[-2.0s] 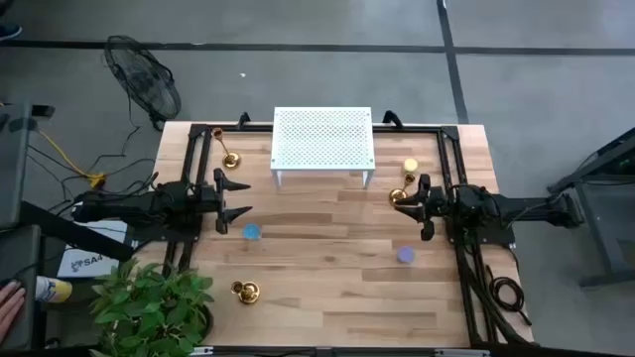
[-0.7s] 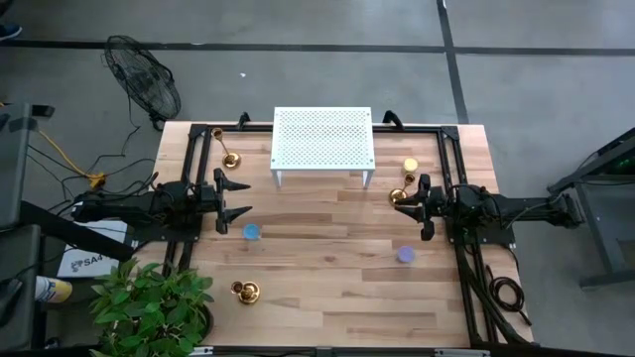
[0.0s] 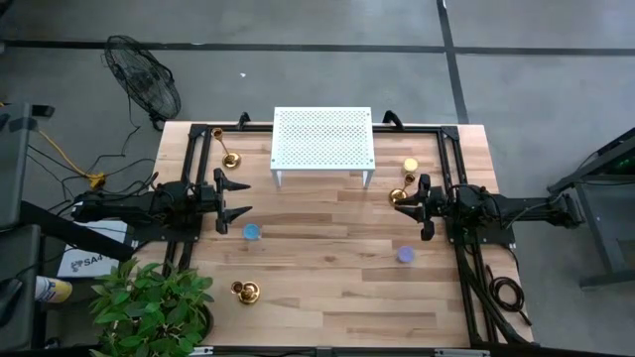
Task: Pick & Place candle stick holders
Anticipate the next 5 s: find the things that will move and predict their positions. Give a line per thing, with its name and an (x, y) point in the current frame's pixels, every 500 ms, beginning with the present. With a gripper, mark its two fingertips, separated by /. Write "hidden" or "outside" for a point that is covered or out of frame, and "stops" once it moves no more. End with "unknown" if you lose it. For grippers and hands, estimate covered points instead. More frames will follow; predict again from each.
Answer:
robot's right gripper: (394, 208)/(394, 203) (394, 207)/(394, 203) (395, 211)/(394, 207) (411, 212)/(409, 208) (420, 172)/(422, 167) (419, 131)/(423, 126) (419, 91)/(423, 87) (421, 103)/(422, 99) (420, 142)/(420, 138) (416, 153)/(418, 143) (412, 161)/(414, 151)

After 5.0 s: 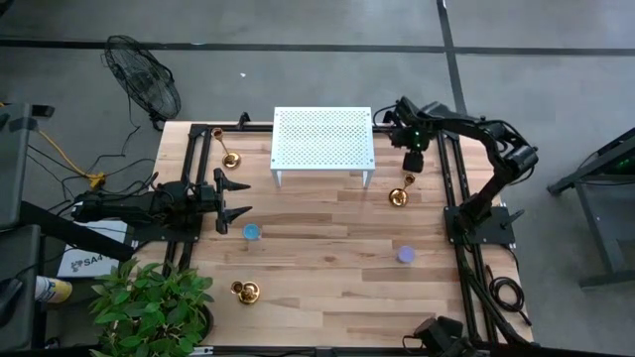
robot's right gripper: (412, 161)/(414, 151) (409, 158)/(411, 150) (408, 160)/(411, 152) (408, 160)/(410, 153) (408, 159)/(409, 154) (410, 162)/(411, 155) (409, 156)/(409, 152) (409, 157)/(410, 153) (409, 156)/(410, 153) (410, 155)/(410, 155) (410, 146)/(410, 146)

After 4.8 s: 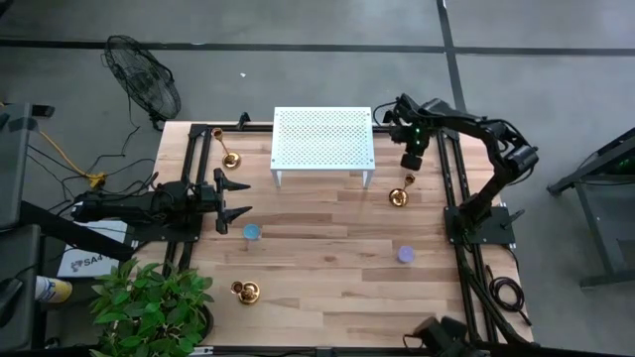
pale yellow candle: hidden (403, 140) (389, 130) (376, 123) (368, 121) (360, 120) stops
robot's right gripper: (413, 154)/(413, 154) (408, 130)/(408, 130) (400, 118)/(400, 118) (377, 114)/(377, 114) (365, 114)/(365, 114) (364, 111)/(364, 111) (364, 111)/(364, 111) (364, 112)/(364, 112) (363, 108)/(363, 108) (365, 110)/(365, 110) (366, 114)/(366, 114)

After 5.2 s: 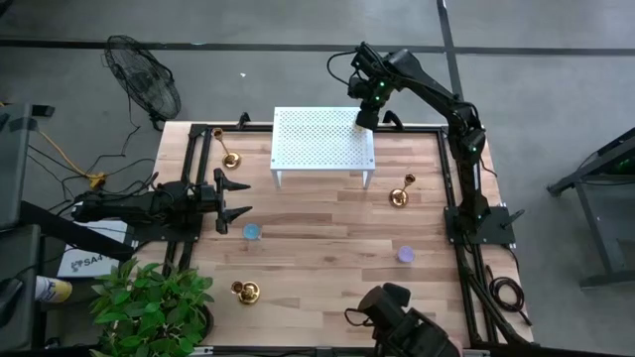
robot's right gripper: (364, 113)/(364, 113) (364, 112)/(364, 112) (363, 113)/(363, 113) (362, 111)/(362, 111) (361, 113)/(361, 113) (361, 113)/(361, 111) (363, 110)/(365, 101) (374, 118)/(377, 109) (382, 163)/(385, 155) (398, 217)/(401, 209) (407, 241)/(411, 233)

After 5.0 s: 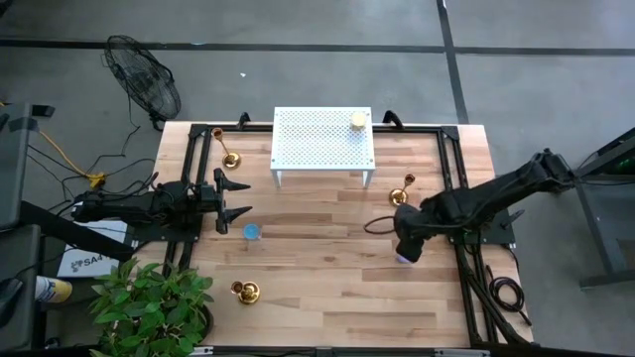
purple candle: (405, 255) hidden hidden hidden hidden hidden hidden hidden hidden hidden (391, 249)
robot's right gripper: (407, 241)/(411, 233) (408, 245)/(415, 239) (410, 250)/(417, 245) (411, 251)/(417, 246) (411, 252)/(418, 247) (412, 252)/(419, 247) (414, 250)/(416, 248) (414, 249)/(414, 249) (409, 250)/(409, 250) (403, 242)/(403, 242) (402, 243)/(402, 243)

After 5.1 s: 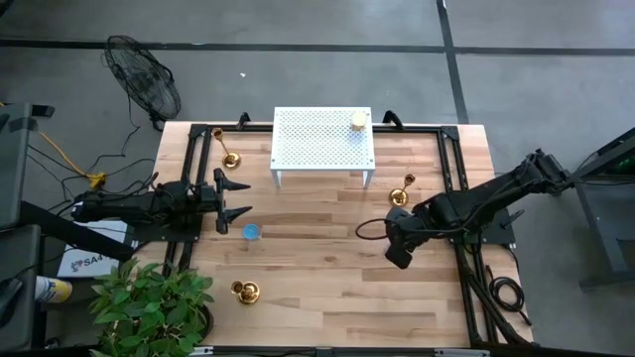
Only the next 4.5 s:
purple candle: (391, 249) (376, 243) (370, 236) (360, 231) (352, 205) (344, 179) (337, 156) (338, 146) (338, 136) (338, 128)
robot's left gripper: (251, 188)/(253, 207) (251, 188)/(253, 207) (251, 189)/(252, 209) (251, 188)/(252, 208) (256, 182)/(258, 203) (278, 181)/(280, 202) stops
robot's right gripper: (399, 244)/(399, 244) (383, 233)/(383, 233) (377, 229)/(377, 229) (367, 223)/(367, 223) (358, 208)/(358, 208) (354, 177)/(354, 177) (344, 142)/(344, 142) (345, 125)/(345, 125) (338, 116)/(338, 116) (347, 121)/(347, 121)

